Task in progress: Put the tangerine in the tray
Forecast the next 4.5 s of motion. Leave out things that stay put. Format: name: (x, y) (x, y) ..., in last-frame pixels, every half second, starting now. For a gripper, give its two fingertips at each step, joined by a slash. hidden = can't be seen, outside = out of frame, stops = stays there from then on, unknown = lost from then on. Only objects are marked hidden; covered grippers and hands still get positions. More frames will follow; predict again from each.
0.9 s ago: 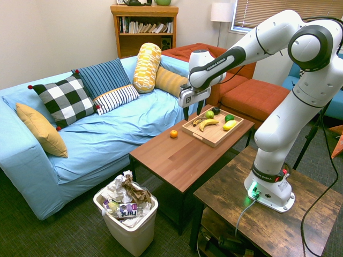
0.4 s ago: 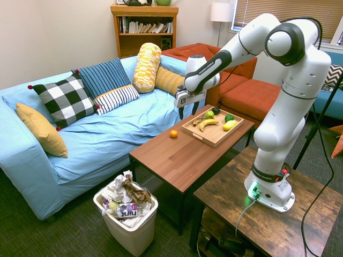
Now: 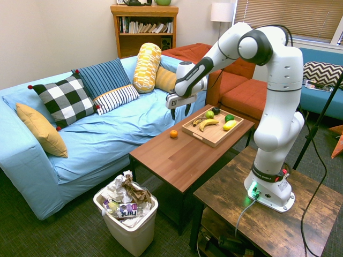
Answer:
orange tangerine: (174, 134) (174, 134) (174, 134) (174, 134) (174, 134) (177, 126) (195, 128) (212, 133) stops
robot gripper: (174, 120)/(185, 116) (167, 127)/(178, 124) (168, 136)/(178, 132) (168, 137)/(179, 133) (170, 137)/(178, 133) (173, 128)/(180, 125) (191, 130)/(197, 127) (208, 135)/(215, 132) stops

